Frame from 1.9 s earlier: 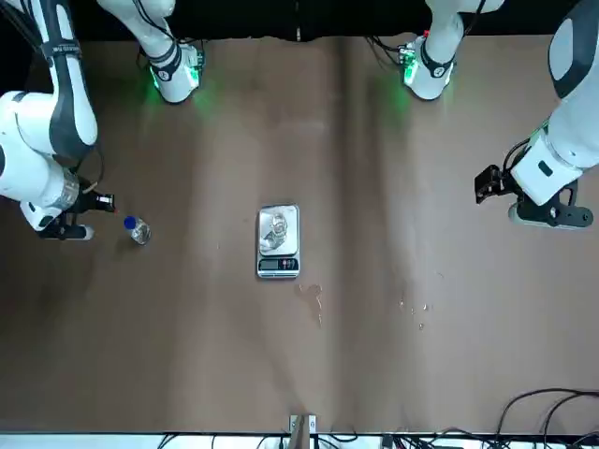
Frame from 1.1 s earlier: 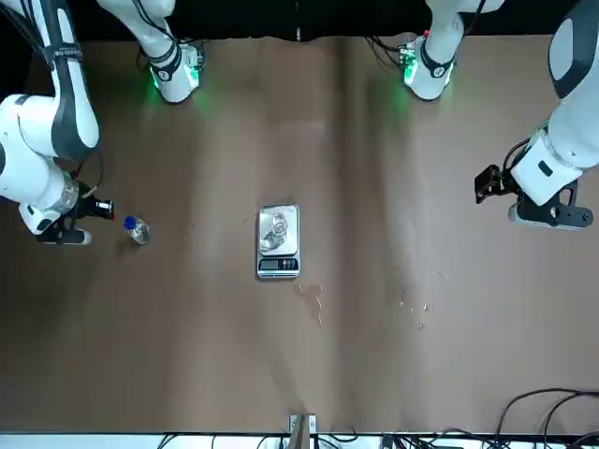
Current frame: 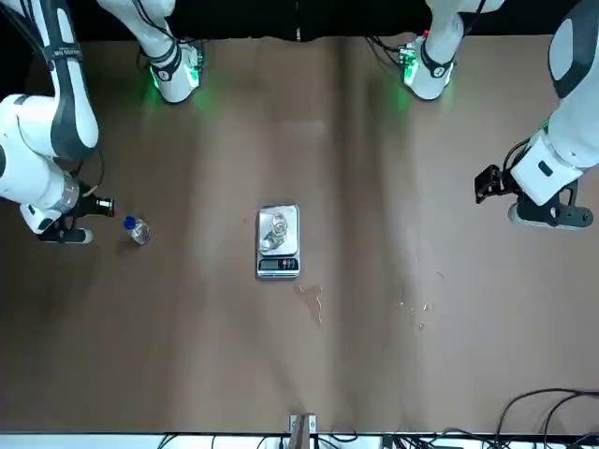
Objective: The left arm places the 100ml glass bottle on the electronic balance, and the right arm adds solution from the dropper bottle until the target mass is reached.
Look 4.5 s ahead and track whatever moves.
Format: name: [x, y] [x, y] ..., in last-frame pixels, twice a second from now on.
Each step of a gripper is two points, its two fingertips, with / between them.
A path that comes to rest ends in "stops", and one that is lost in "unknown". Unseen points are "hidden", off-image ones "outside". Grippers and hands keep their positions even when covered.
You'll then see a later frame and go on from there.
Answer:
dropper with red bulb: [121, 222] [120, 222] [119, 223] [119, 224] [120, 226] [124, 226] [132, 228] stops
left gripper: [112, 217]/[114, 210] [112, 218]/[113, 212] [111, 219]/[113, 213] [111, 220]/[113, 214] [111, 221]/[114, 215] [116, 222]/[118, 215] [124, 222]/[126, 216] [107, 217]/[109, 211] [92, 201]/[94, 195] [81, 182]/[84, 175]
right gripper: [478, 203]/[477, 195] [478, 203]/[477, 195] [478, 203]/[477, 195] [478, 203]/[477, 195] [478, 203]/[477, 195] [476, 204]/[475, 196] [473, 206]/[472, 198] [472, 206]/[471, 199] [476, 196]/[475, 188] [481, 181]/[480, 173]

